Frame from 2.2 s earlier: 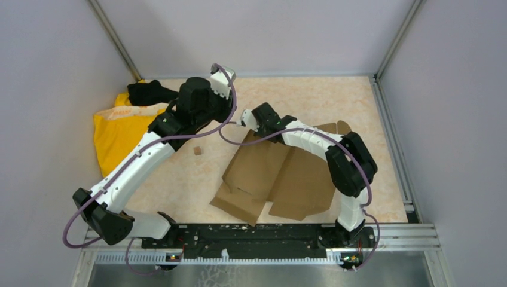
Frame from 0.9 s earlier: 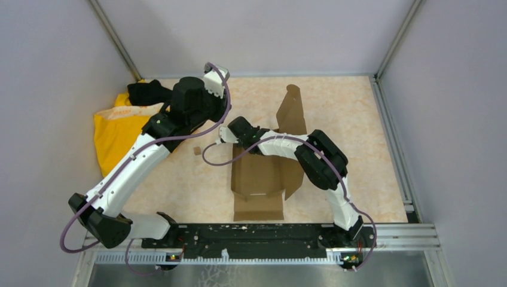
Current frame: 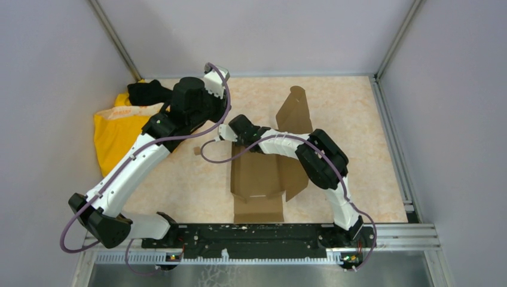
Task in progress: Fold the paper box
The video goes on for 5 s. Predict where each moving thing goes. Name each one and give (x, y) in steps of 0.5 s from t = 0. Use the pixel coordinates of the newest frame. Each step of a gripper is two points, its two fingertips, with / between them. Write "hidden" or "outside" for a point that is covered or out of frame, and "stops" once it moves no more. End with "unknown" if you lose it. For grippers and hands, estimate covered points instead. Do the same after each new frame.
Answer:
robot's left gripper: (225, 104)/(230, 106) (224, 104)/(229, 106) (224, 104)/(229, 106) (221, 95)/(238, 102) (228, 82)/(250, 90) (232, 85)/(254, 92) (238, 86)/(257, 95) (235, 85)/(251, 98) (236, 91)/(248, 104) (235, 95)/(239, 107) (227, 89)/(233, 101)
robot's right gripper: (252, 136)/(253, 130) (251, 140)/(254, 127) (250, 129)/(255, 114) (259, 127)/(271, 111) (282, 114)/(303, 96) (286, 125)/(306, 109) (279, 131)/(297, 116) (267, 123)/(285, 106) (265, 111)/(284, 94) (269, 102)/(290, 86) (272, 97)/(294, 82)

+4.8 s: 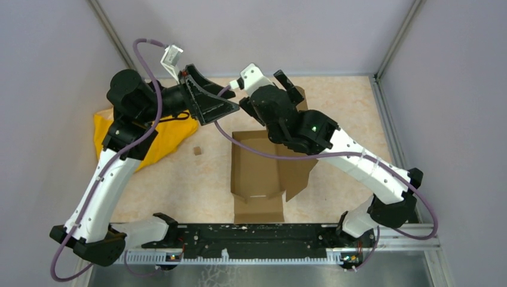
brown cardboard box: (273, 159) (273, 159) (273, 159) (273, 159) (272, 159) (272, 159) (278, 157) (274, 145) (264, 139) (264, 136) (264, 133)
robot's left gripper: (233, 92)/(238, 103) (214, 86)/(224, 100) (202, 113)/(225, 114) (198, 118)/(220, 120) (197, 118)/(220, 119) (197, 117)/(220, 120) (197, 117)/(220, 120) (196, 121)/(219, 124) (196, 126)/(219, 129) (197, 127)/(219, 130) (201, 130)/(223, 133)
robot's right gripper: (266, 102)/(287, 85) (297, 88)/(322, 77) (306, 105)/(331, 99) (297, 121)/(317, 116) (295, 117)/(304, 115) (293, 101)/(294, 101) (280, 97)/(281, 96) (258, 92)/(258, 91) (238, 96)/(239, 93) (234, 100)/(242, 82) (309, 72)/(328, 72)

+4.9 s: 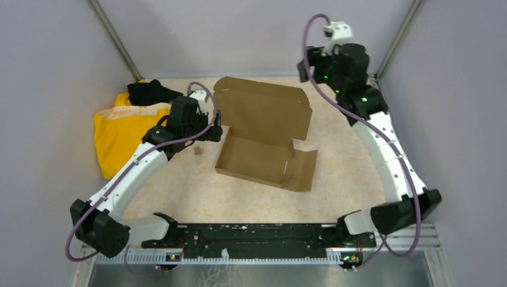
robot's left gripper: (199, 129)/(221, 131) (206, 138)/(228, 142) (209, 143)/(227, 146) (213, 147)/(227, 150) (218, 151)/(224, 152) (221, 152)/(223, 153) stops
robot's right gripper: (298, 65)/(318, 62) (313, 151)/(319, 152) (316, 161)/(321, 164) (322, 167)/(325, 169) (320, 172)/(322, 173) (316, 173)/(317, 174) (313, 171)/(314, 172) (313, 169)/(314, 169) (311, 164)/(311, 165) (304, 162)/(304, 163) (299, 162)/(300, 163)

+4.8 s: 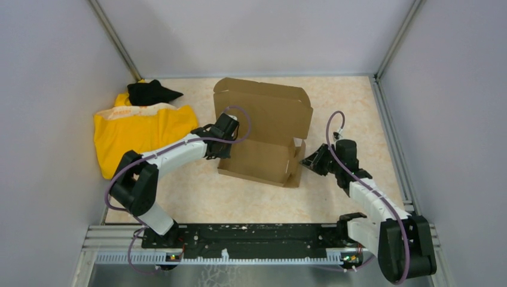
robot's right gripper: (301, 161)/(302, 162) (299, 160)/(300, 162) (313, 151)/(317, 154) (321, 161)/(326, 164) (319, 171)/(322, 173) (309, 165)/(312, 167) (302, 164)/(305, 166) (299, 159)/(303, 161) (293, 155)/(298, 158) (288, 156)/(293, 158) (284, 156)/(290, 158)

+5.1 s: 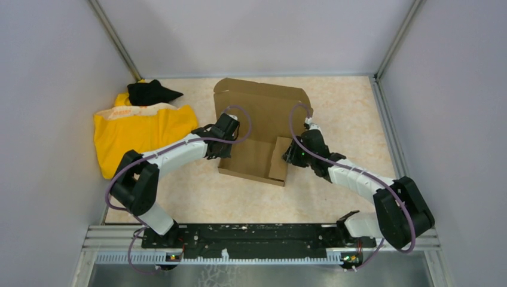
robot's left gripper: (223, 154)/(223, 154) (223, 154)/(223, 154) (224, 153)/(224, 153) (228, 153)/(228, 153) (230, 156)/(230, 156) (229, 158)/(232, 158) (229, 157)/(232, 158) (229, 156)/(233, 157) (232, 154)/(236, 154) (230, 152)/(237, 153) (231, 150)/(239, 152)
robot's right gripper: (283, 156)/(289, 158) (281, 158)/(289, 159) (287, 162)/(292, 162) (296, 154)/(297, 154) (297, 156)/(298, 155) (296, 156)/(297, 156) (292, 158)/(300, 157) (299, 156)/(301, 156) (301, 153)/(302, 153) (295, 156)/(304, 154) (294, 151)/(303, 150)

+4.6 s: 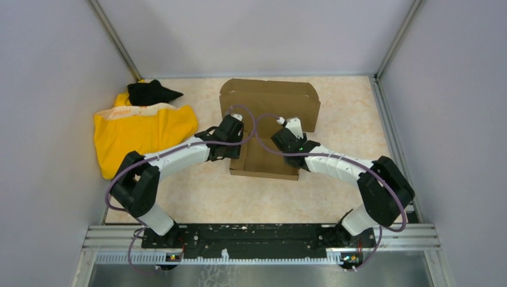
robot's left gripper: (230, 152)/(238, 153) (231, 150)/(239, 151) (231, 150)/(239, 151) (228, 148)/(238, 150) (229, 149)/(232, 150) (231, 147)/(232, 147) (226, 146)/(233, 148) (225, 146)/(236, 149) (220, 131)/(235, 133) (192, 142)/(213, 138) (187, 154)/(207, 148)
robot's right gripper: (293, 155)/(303, 153) (294, 150)/(303, 149) (299, 144)/(301, 144) (297, 143)/(305, 143) (299, 142)/(307, 142) (300, 146)/(309, 146) (301, 147)/(309, 147) (301, 149)/(310, 148) stops

